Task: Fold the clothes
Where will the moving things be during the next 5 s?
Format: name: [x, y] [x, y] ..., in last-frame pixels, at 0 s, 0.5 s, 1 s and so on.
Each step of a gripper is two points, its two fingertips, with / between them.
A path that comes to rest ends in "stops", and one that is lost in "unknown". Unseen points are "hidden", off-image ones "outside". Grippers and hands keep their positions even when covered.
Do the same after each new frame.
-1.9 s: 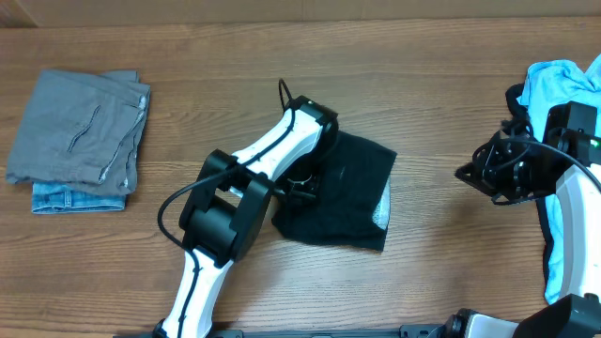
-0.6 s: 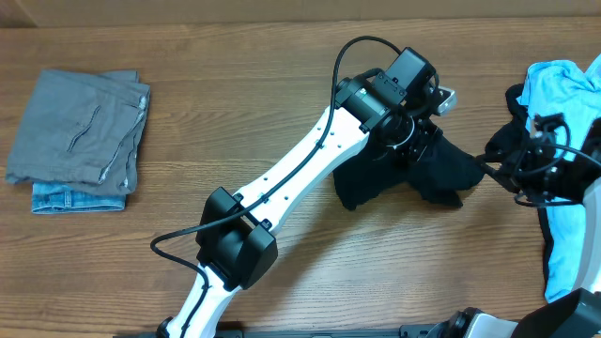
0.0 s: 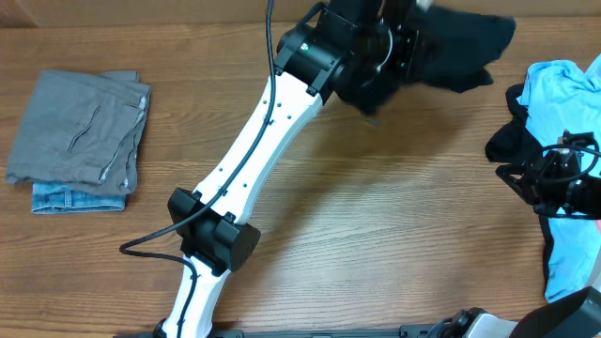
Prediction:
black folded shorts: [424, 56] [390, 170] [357, 163] [346, 159] [341, 158] [341, 158] [331, 153] [315, 146] [290, 136] [218, 117] [148, 109]
robot's left gripper: [437, 52]/[438, 52] [354, 203]/[354, 203] [311, 188]/[312, 189] [305, 177]/[308, 178] [256, 123]/[294, 121] [293, 109]/[333, 112] [326, 130]/[359, 136] [328, 127]/[332, 128] [282, 105]/[286, 106] [198, 90]/[203, 89] [124, 88]/[128, 85]
robot's right gripper: [494, 173]/[494, 174] [493, 175]/[493, 175] [451, 171]/[451, 171] [395, 184]/[395, 184] [385, 190]/[385, 190] [385, 190]/[385, 190] [385, 190]/[385, 190] [405, 157]/[409, 159] [433, 163]/[462, 182] [431, 164]/[468, 187] [431, 164]/[468, 187]

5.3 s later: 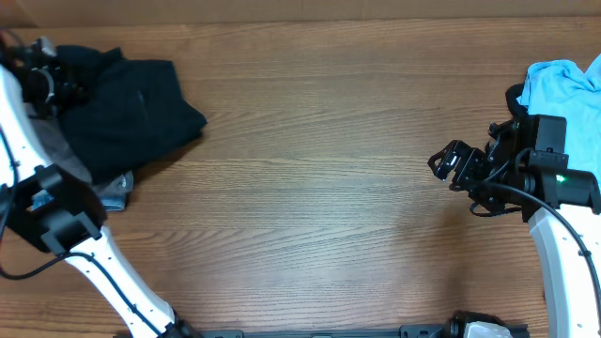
black folded shorts: [122, 113] [103, 114] [85, 115] [80, 119] [75, 122] [73, 123] [78, 128] [83, 132] stops
robot's left gripper: [89, 97]/[93, 94] [58, 106]/[61, 102] [38, 118]/[42, 114] [25, 143]/[36, 131] outside/[22, 125] outside [77, 140]/[77, 140] [107, 164]/[107, 164] [91, 107]/[91, 105] [151, 93]/[151, 93] [171, 112]/[172, 111]

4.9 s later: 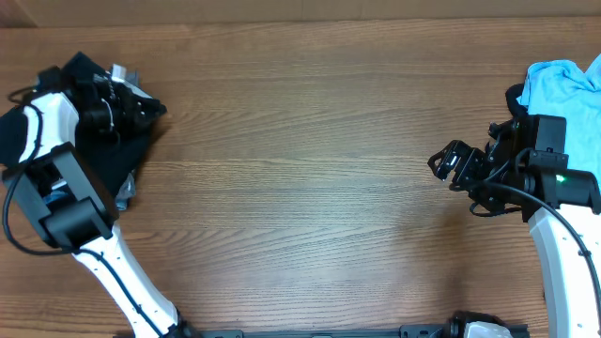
robot's left gripper: [166, 111]/[167, 110] [140, 88]/[140, 87] [84, 65]/[84, 64] [97, 108]/[97, 106] [24, 83]/[24, 82] [27, 153]/[27, 152] [26, 162]/[27, 160] [41, 47]/[72, 6] [104, 41]/[137, 7] stops

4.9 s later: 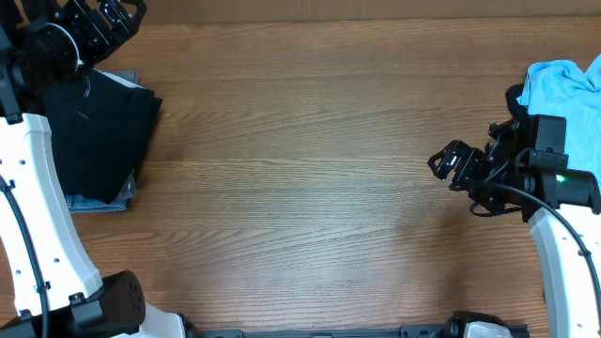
robot's right gripper: [431, 164]/[468, 187] [431, 164]/[468, 187] [422, 185]/[462, 200] [439, 213]/[484, 215] [453, 196]/[502, 192] [432, 186]/[477, 176] [415, 188]/[456, 183] stops

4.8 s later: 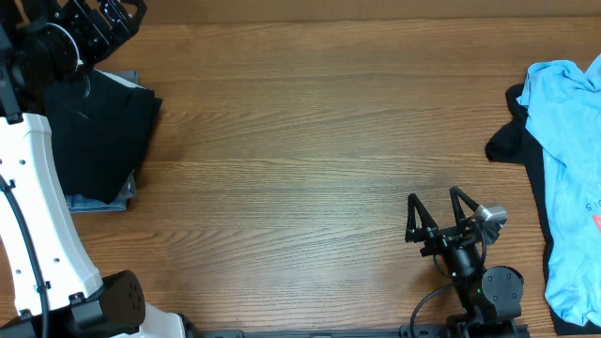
robot's left gripper: [104, 41]/[137, 7] [104, 41]/[137, 7] [94, 40]/[130, 5] [47, 57]/[102, 32] [65, 182]/[131, 173] [107, 269]/[170, 263] [144, 261]/[186, 241] [151, 244]/[176, 213] [156, 205]/[178, 185] [146, 204]/[167, 184] [148, 201]/[179, 185]

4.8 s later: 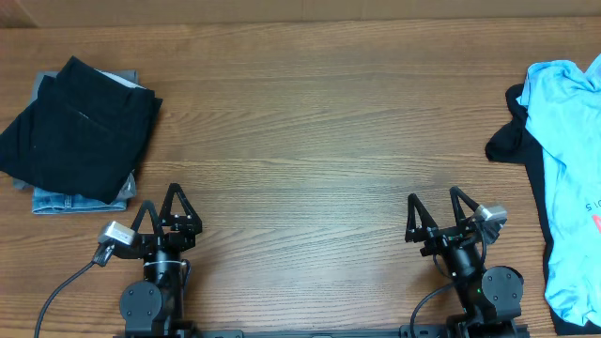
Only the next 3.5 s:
robot's left gripper: [148, 202]/[172, 185] [150, 210]/[191, 194] [158, 202]/[209, 202] stops

